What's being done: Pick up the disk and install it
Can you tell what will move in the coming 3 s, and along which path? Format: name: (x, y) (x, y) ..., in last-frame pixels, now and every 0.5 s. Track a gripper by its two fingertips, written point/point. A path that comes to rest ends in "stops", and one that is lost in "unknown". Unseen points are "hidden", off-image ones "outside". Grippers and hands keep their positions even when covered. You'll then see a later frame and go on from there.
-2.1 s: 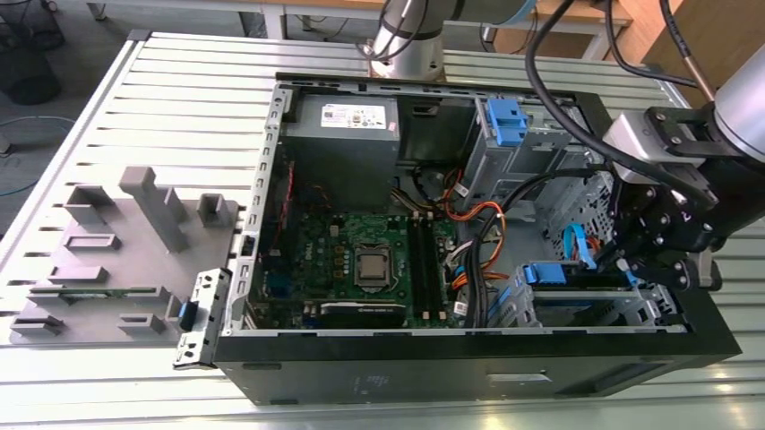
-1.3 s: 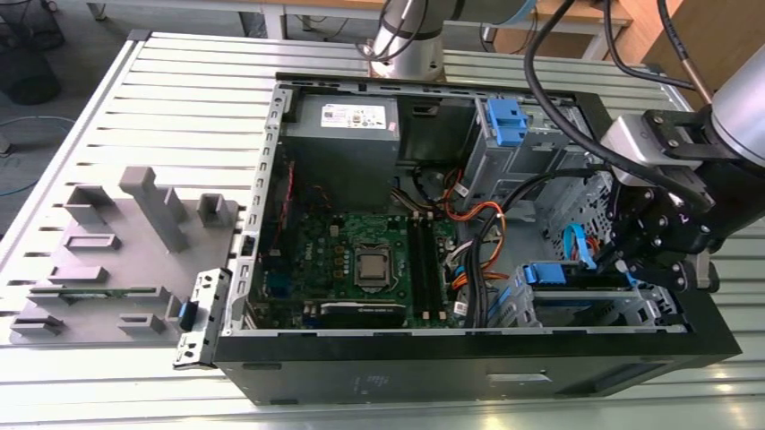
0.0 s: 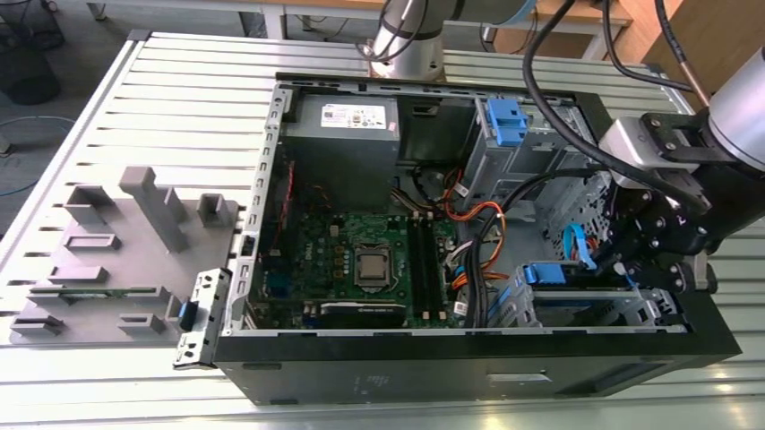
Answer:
gripper: (608, 261)/(610, 268) (607, 258)/(612, 270) (612, 253)/(618, 265) (621, 245)/(626, 257) stops

